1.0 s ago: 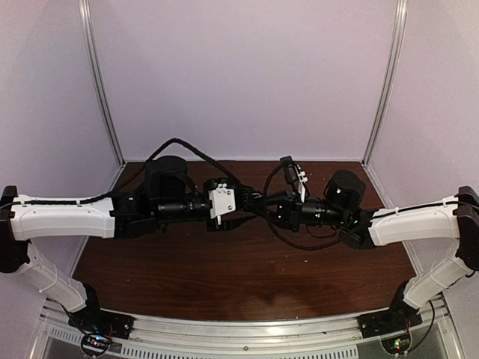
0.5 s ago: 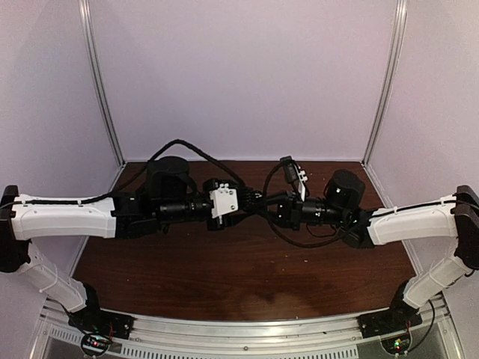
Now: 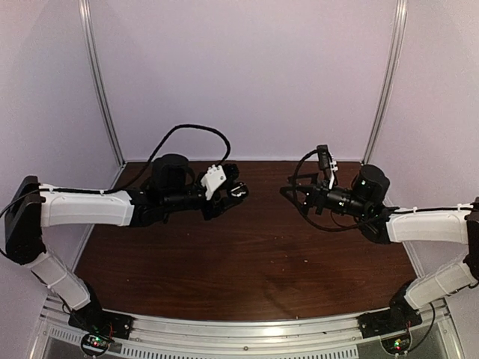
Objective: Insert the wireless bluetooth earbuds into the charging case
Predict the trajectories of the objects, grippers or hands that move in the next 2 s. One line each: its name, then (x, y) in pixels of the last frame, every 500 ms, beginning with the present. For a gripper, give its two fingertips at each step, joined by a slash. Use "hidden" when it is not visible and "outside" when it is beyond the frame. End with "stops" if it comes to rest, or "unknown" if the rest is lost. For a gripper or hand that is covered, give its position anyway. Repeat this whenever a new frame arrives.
black earbud charging case: (238, 191) (234, 195) (224, 201) stops
robot's left gripper: (235, 186)/(241, 201) (230, 192)/(238, 200) (220, 198)/(229, 203) (218, 200)/(228, 204) (212, 180)/(231, 188)
robot's right gripper: (281, 190)/(288, 179) (290, 192)/(302, 181) (291, 192)/(305, 183) (295, 186)/(312, 182) (297, 181)/(317, 178)

